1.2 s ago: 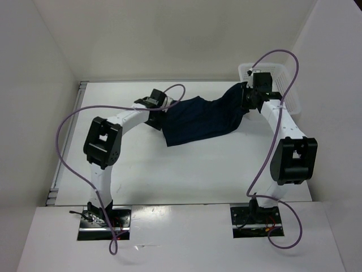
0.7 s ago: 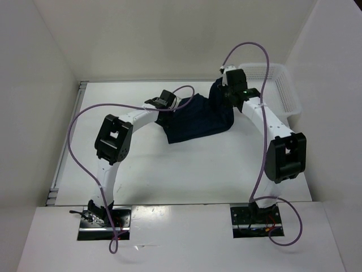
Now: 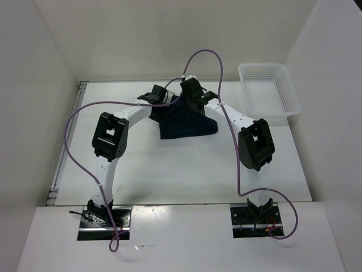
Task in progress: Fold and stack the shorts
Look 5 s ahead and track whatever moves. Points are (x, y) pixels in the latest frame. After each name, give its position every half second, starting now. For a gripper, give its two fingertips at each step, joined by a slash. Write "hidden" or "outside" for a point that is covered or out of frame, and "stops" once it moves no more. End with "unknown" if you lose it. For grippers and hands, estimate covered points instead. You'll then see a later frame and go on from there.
dark navy shorts: (184, 118) (180, 117) (174, 116) (172, 116) (172, 116) (172, 116) (170, 116) (167, 117) (166, 117) stops
robot's left gripper: (160, 122)/(160, 122) (159, 120)/(159, 120) (143, 115)/(149, 117) (145, 104)/(155, 107) (157, 114)/(166, 117) (161, 121)/(161, 122) (159, 116)/(159, 116) (148, 131)/(148, 131) (142, 129)/(146, 130) (140, 127)/(146, 129) (142, 127)/(150, 129)
robot's right gripper: (189, 109)/(191, 109) (180, 110)/(182, 110) (159, 122)/(166, 117) (172, 115)/(178, 109) (187, 121)/(194, 115) (186, 127)/(193, 120) (191, 133)/(195, 129) (191, 133)/(191, 133) (190, 140)/(192, 137) (174, 99)/(180, 91) (160, 111)/(167, 104)

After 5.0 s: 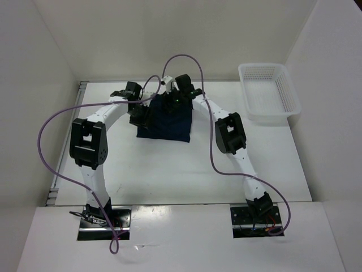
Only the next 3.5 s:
robot's left gripper: (142, 127)/(151, 129) (146, 130)/(146, 130) (143, 131)/(143, 131) (139, 132)/(142, 132) (126, 118)/(139, 121) (84, 133)/(100, 131) (83, 136)/(100, 133) (84, 138)/(102, 135)
robot's right gripper: (161, 111)/(168, 103) (155, 111)/(157, 109) (158, 107)/(158, 107) (156, 105)/(167, 100) (186, 97)/(201, 86) (229, 120)/(247, 114) (235, 124)/(254, 120) (237, 128)/(256, 124)

